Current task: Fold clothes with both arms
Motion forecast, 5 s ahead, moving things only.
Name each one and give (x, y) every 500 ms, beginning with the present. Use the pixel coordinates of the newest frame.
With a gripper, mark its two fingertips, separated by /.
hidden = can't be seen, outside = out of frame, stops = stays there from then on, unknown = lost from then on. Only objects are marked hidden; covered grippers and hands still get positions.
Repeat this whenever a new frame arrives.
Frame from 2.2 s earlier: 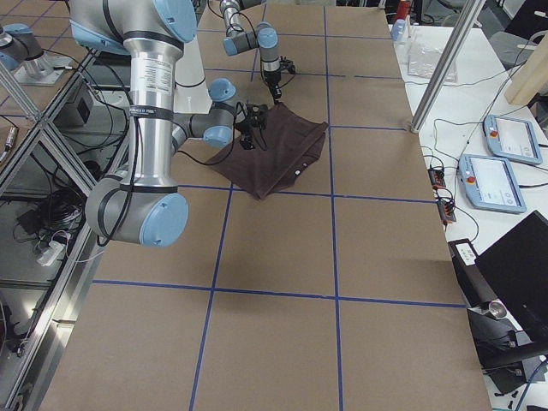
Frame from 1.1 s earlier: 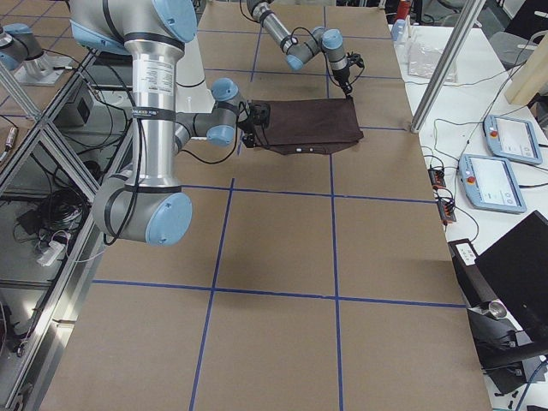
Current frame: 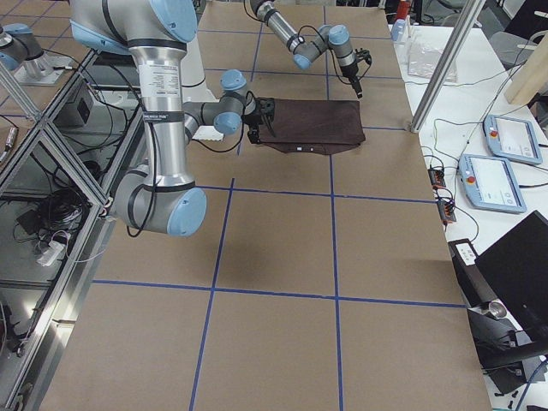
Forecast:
robot's left gripper: (353, 88)/(358, 97) (338, 75)/(342, 84) (329, 75)/(333, 84) (329, 75)/(332, 85) (329, 75)/(332, 85) (328, 75)/(332, 85) (328, 75)/(331, 84) (328, 75)/(331, 84) (328, 74)/(331, 84) (327, 75)/(330, 84) (296, 83)/(300, 90)
robot's right gripper: (262, 124)/(260, 142) (265, 122)/(266, 135) (262, 131)/(263, 143) (261, 134)/(262, 145) (259, 136)/(261, 147) (259, 138)/(260, 149) (260, 141)/(262, 151) (262, 148)/(264, 158) (266, 149)/(268, 160) (292, 127)/(295, 139) (298, 115)/(299, 129)

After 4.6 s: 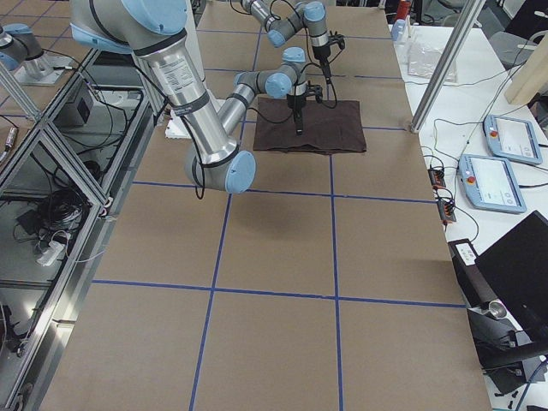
robot's left gripper: (326, 75)/(329, 84) (286, 86)/(292, 93) (263, 96)/(270, 104) (259, 95)/(266, 103) (256, 96)/(263, 104) (257, 99)/(262, 104) (259, 102)/(260, 102) (259, 99)/(260, 99) stops
robot's right gripper: (295, 124)/(298, 136) (298, 114)/(299, 130) (296, 118)/(296, 135) (296, 118)/(296, 135) (295, 118)/(296, 134) (296, 118)/(296, 135) (296, 118)/(296, 135) (291, 121)/(288, 138) (271, 125)/(262, 139) (261, 130)/(252, 143) (266, 129)/(255, 141)

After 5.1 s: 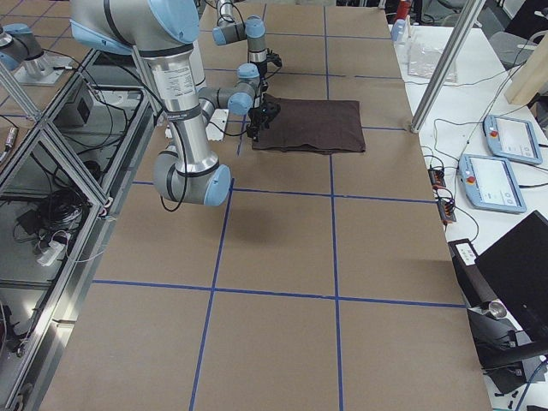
robot's left gripper: (262, 98)/(262, 98) (262, 98)/(263, 98) (264, 97)/(264, 97) (265, 97)/(265, 97) (265, 96)/(265, 97) (265, 96)/(266, 97) (264, 93)/(264, 93) (251, 83)/(251, 83) (257, 80)/(257, 80) (285, 79)/(286, 80) (304, 83)/(304, 83)
robot's right gripper: (266, 129)/(256, 141) (266, 134)/(256, 145) (264, 135)/(254, 147) (264, 136)/(254, 147) (263, 138)/(258, 143) (263, 135)/(263, 136) (263, 129)/(263, 130) (251, 122)/(250, 122) (266, 117)/(266, 118) (291, 119)/(290, 120) (304, 119)/(303, 120)

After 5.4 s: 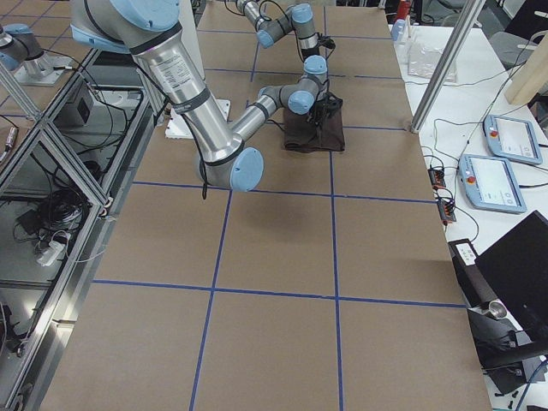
robot's left gripper: (317, 86)/(317, 86) (350, 84)/(354, 86) (353, 68)/(361, 74) (349, 34)/(350, 41) outside/(335, 7) outside/(325, 4) outside/(314, 2) outside stops
robot's right gripper: (316, 125)/(316, 125) (347, 129)/(341, 136) (361, 119)/(351, 133) (366, 140)/(363, 158) (359, 187)/(362, 208) (340, 201)/(343, 224) (323, 205)/(325, 230) (310, 232)/(312, 258) (302, 264)/(304, 295) (299, 270)/(300, 302) (299, 265)/(299, 297)

